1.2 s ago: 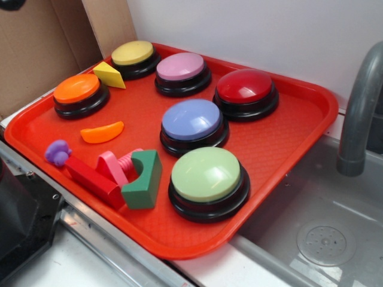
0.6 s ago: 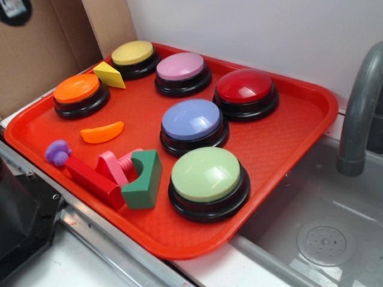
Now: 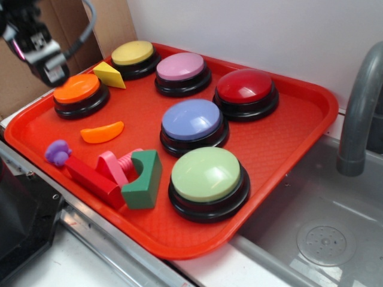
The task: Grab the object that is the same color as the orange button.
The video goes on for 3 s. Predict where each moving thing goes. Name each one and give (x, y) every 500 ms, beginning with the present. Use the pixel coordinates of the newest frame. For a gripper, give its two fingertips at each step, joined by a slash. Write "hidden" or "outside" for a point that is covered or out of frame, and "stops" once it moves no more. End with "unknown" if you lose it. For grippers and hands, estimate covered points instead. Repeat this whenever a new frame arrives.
orange toy fruit slice: (102, 133) (102, 133) (102, 133) (102, 134) (102, 133) (100, 120) (97, 108)
robot's right gripper: (37, 57)/(61, 75) (70, 97)/(93, 113) (95, 117)/(119, 134) (106, 126)/(130, 143) (115, 131)/(128, 140) (116, 131)/(129, 139) (109, 101)/(123, 108)

